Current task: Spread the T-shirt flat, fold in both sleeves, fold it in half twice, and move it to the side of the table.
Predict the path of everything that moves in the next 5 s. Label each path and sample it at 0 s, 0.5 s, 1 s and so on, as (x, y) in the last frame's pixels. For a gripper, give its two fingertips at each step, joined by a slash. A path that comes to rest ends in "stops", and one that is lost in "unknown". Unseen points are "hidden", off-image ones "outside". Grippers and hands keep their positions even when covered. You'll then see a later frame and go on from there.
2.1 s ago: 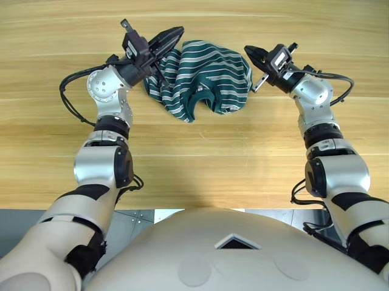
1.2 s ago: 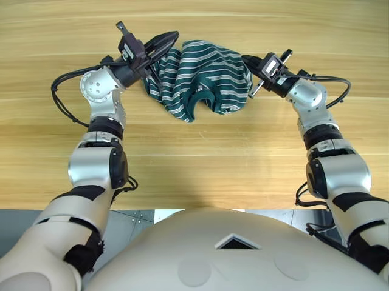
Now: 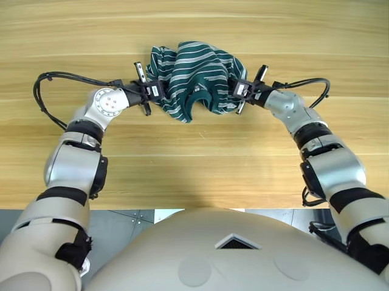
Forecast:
green striped T-shirt: (197, 81) (210, 86) (232, 84) (232, 84) (232, 84) (232, 86) (232, 88) (223, 88) (203, 85) (211, 86) (218, 86)
left gripper: (170, 86)/(170, 89) (165, 92)/(165, 94) (162, 63)/(163, 65) (200, 108)/(200, 110) (215, 113)/(214, 115) (209, 110)/(208, 113) (200, 108)/(199, 111) (186, 102)/(186, 105) (165, 90)/(165, 93) (172, 89)/(171, 93) (178, 89)/(178, 92)
right gripper: (228, 81)/(227, 84) (243, 82)/(243, 85) (253, 84)/(253, 87) (259, 82)/(258, 84) (285, 91)/(284, 94) (286, 96)/(286, 99) (281, 99)/(281, 101) (287, 100)/(287, 103) (310, 100)/(310, 102) (289, 103)/(289, 106) (267, 107)/(267, 109)

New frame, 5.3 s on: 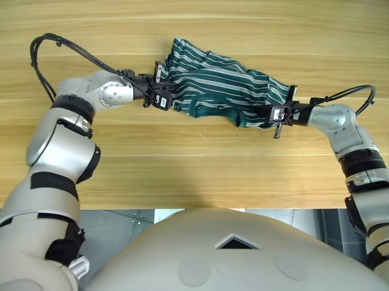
green striped T-shirt: (223, 87) (224, 87) (226, 90) (227, 93) (227, 93) (227, 93) (227, 93) (226, 88) (230, 38) (224, 84) (342, 194)
left gripper: (182, 89)/(182, 92) (174, 93)/(173, 96) (170, 95)/(170, 97) (173, 91)/(174, 101) (177, 102)/(176, 122) (180, 105)/(179, 127) (181, 97)/(181, 116) (184, 99)/(184, 105) outside (109, 62)/(109, 68) outside
right gripper: (255, 109)/(255, 111) (271, 104)/(271, 106) (274, 106)/(274, 109) (269, 106)/(266, 117) (272, 115)/(268, 131) (272, 123)/(269, 135) (271, 123)/(270, 129) (277, 106)/(277, 109) outside (349, 84)/(348, 91) outside

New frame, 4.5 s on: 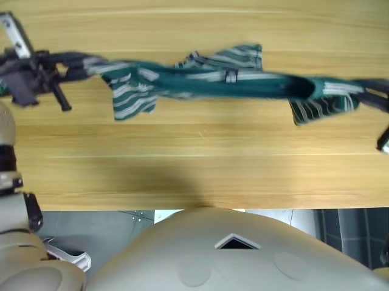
green striped T-shirt: (224, 84) (342, 194) (257, 65) (257, 64) (257, 65) (257, 66) (252, 63) (239, 55) (227, 86) (215, 93) (212, 64)
left gripper: (109, 62)/(109, 68) outside (176, 0)/(191, 56) (203, 55)/(212, 84) (218, 49)/(226, 71) (217, 50)/(222, 61) (198, 49)/(200, 54) (152, 47)/(153, 52) (108, 78)/(107, 85) outside outside
right gripper: (349, 84)/(348, 91) outside outside outside outside outside outside (332, 0)/(329, 5) (349, 50)/(347, 57) outside outside

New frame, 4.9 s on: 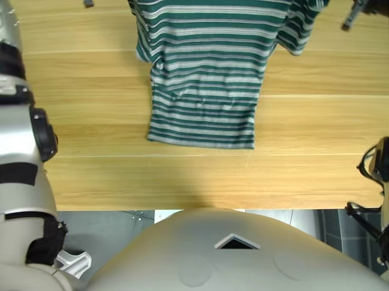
green striped T-shirt: (212, 64) hidden hidden hidden (208, 112) stops
left gripper: outside outside outside outside (157, 155)/(154, 166) (156, 150)/(154, 158) (154, 145)/(153, 150) (153, 141)/(152, 143) (155, 141)/(155, 143) stops
right gripper: outside outside outside outside (267, 168)/(265, 178) (263, 131)/(261, 138) (258, 94)/(257, 99) (256, 65)/(256, 67) (260, 65)/(259, 66) (260, 67)/(259, 69) (257, 68)/(256, 70)

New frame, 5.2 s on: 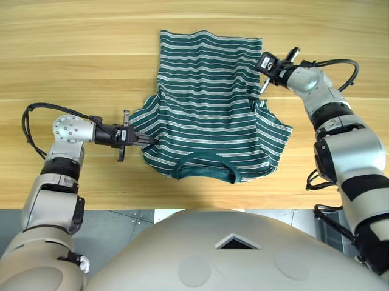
green striped T-shirt: (209, 111) (213, 110) (221, 109) (221, 109) (221, 109) (226, 110) (232, 110) (234, 110) stops
left gripper: (159, 141)/(158, 143) (159, 140)/(158, 143) (160, 140)/(160, 143) (162, 141)/(161, 144) (161, 140)/(161, 143) (151, 129)/(151, 135) (140, 119)/(141, 127) (140, 117)/(141, 124) (148, 120)/(148, 124) (150, 120)/(150, 123) (159, 116)/(159, 119)
right gripper: (254, 68)/(253, 70) (256, 73)/(256, 75) (270, 75)/(270, 77) (265, 97)/(265, 99) (277, 121)/(276, 123) (289, 116)/(288, 118) (302, 111)/(301, 112) (306, 109)/(305, 111) (305, 109)/(303, 111) (303, 109)/(302, 111) (301, 109)/(300, 112)

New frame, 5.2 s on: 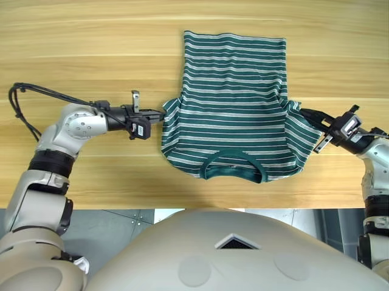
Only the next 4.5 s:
left gripper: (166, 114)/(166, 116) (181, 115)/(181, 117) (195, 115)/(195, 118) (203, 116)/(203, 118) (199, 109)/(198, 120) (191, 99)/(191, 121) (186, 96)/(187, 126) (187, 101)/(189, 135) (189, 106)/(190, 144) (193, 113)/(191, 152)
right gripper: (300, 109)/(299, 112) (297, 110)/(296, 112) (293, 111)/(291, 113) (290, 111)/(289, 113) (289, 111)/(288, 114) (288, 112)/(287, 114) stops

